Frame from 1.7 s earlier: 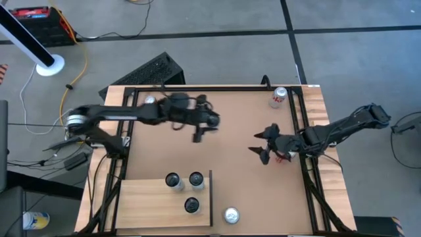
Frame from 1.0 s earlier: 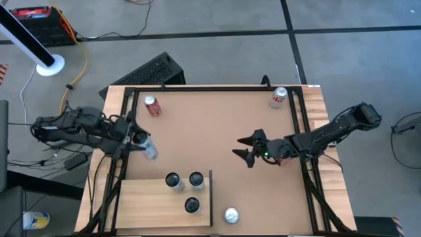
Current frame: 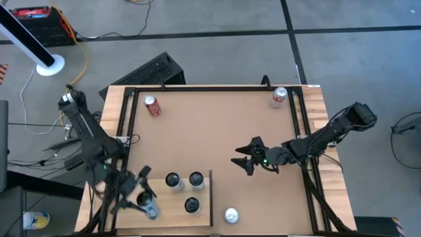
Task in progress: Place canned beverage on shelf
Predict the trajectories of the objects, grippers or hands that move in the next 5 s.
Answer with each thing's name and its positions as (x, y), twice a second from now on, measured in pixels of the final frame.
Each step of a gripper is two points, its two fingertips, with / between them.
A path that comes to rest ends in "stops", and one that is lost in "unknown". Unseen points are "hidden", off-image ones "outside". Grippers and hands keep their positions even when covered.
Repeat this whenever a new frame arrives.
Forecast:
pale can with black lid: (149, 205) (164, 205) (170, 205) stops
robot's left gripper: (156, 200)/(147, 212) (171, 200)/(166, 214) (177, 199)/(173, 212) (179, 200)/(175, 213) (179, 199)/(174, 215) (181, 198)/(174, 219) (176, 198)/(168, 221) (178, 168)/(173, 190) (190, 139)/(186, 160) (182, 121)/(181, 142) (176, 121)/(174, 141)
robot's right gripper: (231, 159)/(235, 150) (232, 163)/(236, 153) (232, 165)/(235, 155) (232, 165)/(236, 155) (232, 165)/(236, 156) (232, 166)/(236, 156) (232, 166)/(236, 156) (230, 160)/(233, 149) (226, 138)/(232, 127) (240, 91)/(253, 87) (271, 84)/(286, 85)

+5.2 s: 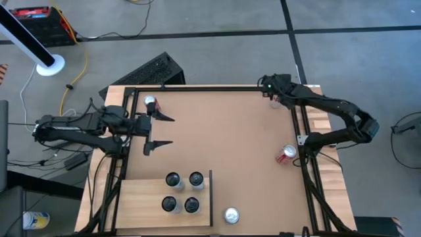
silver soda can: (278, 97) (278, 97) (278, 97) hidden (239, 113) (230, 118) (212, 127) (191, 138) (185, 143) stops
robot's left gripper: (175, 121)/(174, 141) (174, 117)/(174, 138) (175, 116)/(175, 137) (176, 117)/(177, 137) (176, 117)/(176, 137) (176, 123)/(174, 143) (172, 125)/(169, 145) (171, 131)/(171, 148) stops
robot's right gripper: (274, 86)/(288, 87) (273, 90)/(286, 91) (271, 92)/(283, 92) (265, 95)/(276, 93) (243, 104)/(253, 100) (228, 118)/(235, 111) (213, 125)/(220, 116) (188, 140)/(191, 127) (179, 146)/(182, 133) (183, 148)/(185, 135) (183, 149)/(186, 133)

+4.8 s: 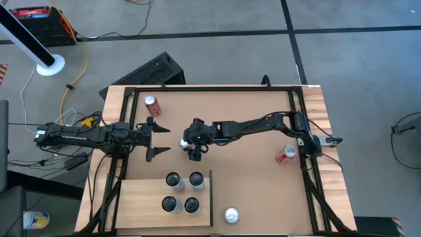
silver soda can: (187, 146) (187, 146) (187, 146) (187, 146) (186, 146) (185, 144) (184, 143) (171, 156) (156, 172) (146, 191) (146, 209)
robot's left gripper: (170, 131)/(171, 148) (170, 131)/(171, 148) (182, 135)/(181, 151) (189, 134)/(189, 150) (188, 134)/(188, 149) (188, 136)/(188, 147) (186, 135)/(186, 145) (171, 132)/(170, 143) (155, 157)/(150, 168) (150, 186)/(143, 197) (149, 205)/(143, 218)
robot's right gripper: (183, 149)/(186, 134) (184, 148)/(185, 131) (212, 137)/(213, 119) (219, 134)/(220, 117) (218, 132)/(219, 114) (217, 132)/(219, 115) (218, 135)/(221, 117) (218, 136)/(222, 119) (216, 136)/(221, 119) (215, 136)/(222, 120) (214, 139)/(222, 123)

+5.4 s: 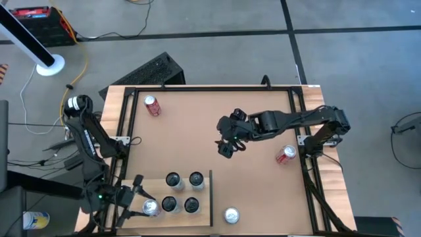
silver soda can: (232, 215) (232, 215) (232, 215) (232, 215) (232, 215) (232, 215) (232, 215) (232, 215) (232, 215) hidden (197, 138)
robot's left gripper: (155, 203)/(150, 216) (154, 205)/(148, 218) (155, 204)/(147, 221) (150, 200)/(141, 220) (159, 188)/(153, 208) (162, 188)/(155, 207) (160, 186)/(153, 205) (160, 186)/(152, 205) (158, 183)/(150, 202) (155, 178)/(146, 198) (151, 164)/(144, 182)
robot's right gripper: (215, 142)/(222, 125) (215, 141)/(223, 125) (215, 141)/(223, 125) (214, 171)/(218, 152) outside/(225, 220) (227, 227)/(231, 206) (229, 225)/(233, 204) (227, 223)/(232, 203) (229, 219)/(233, 203) (229, 200)/(231, 185) (212, 146)/(214, 132)

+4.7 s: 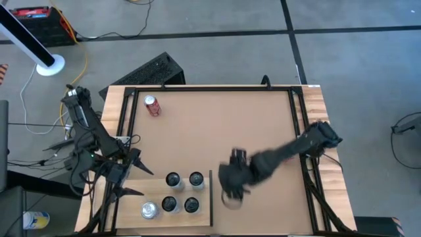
silver soda can: hidden (197, 138) (199, 139) (203, 140) stops
robot's left gripper: (153, 176)/(145, 195) (150, 147)/(146, 165) (156, 131)/(157, 147) (168, 126)/(170, 140) (169, 124)/(171, 138) (182, 129)/(180, 144) (205, 128)/(201, 141) (216, 127)/(213, 140) (215, 128)/(212, 141) (210, 129)/(208, 144) (209, 129)/(206, 145)
robot's right gripper: (226, 180)/(228, 165) (198, 142)/(198, 129) (199, 142)/(198, 131) (199, 146)/(199, 132) (198, 144)/(198, 131) (209, 126)/(209, 111) (237, 132)/(240, 116) (246, 149)/(246, 133) (246, 149)/(246, 133) (245, 145)/(246, 129) (245, 143)/(247, 128)

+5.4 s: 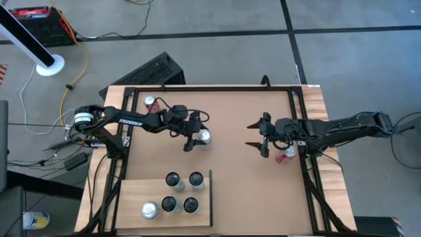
silver soda can: (205, 139) (187, 136) (157, 156) (152, 180) (153, 188) stops
robot's left gripper: (208, 131)/(207, 143) (192, 129)/(189, 141) (162, 149)/(157, 162) (158, 173)/(152, 187) (160, 182)/(153, 196) (160, 181)/(152, 198) (159, 182)/(151, 199) (156, 178)/(147, 195) (151, 173)/(141, 190) (155, 167)/(145, 185) (155, 167)/(146, 185)
robot's right gripper: (245, 143)/(247, 128) (245, 142)/(247, 128) (242, 139)/(245, 126) (237, 146)/(240, 133) (235, 151)/(237, 139) (235, 153)/(237, 140) (235, 153)/(237, 140) (235, 152)/(237, 140) (248, 147)/(255, 136) (274, 149)/(288, 141) (285, 154)/(298, 145)

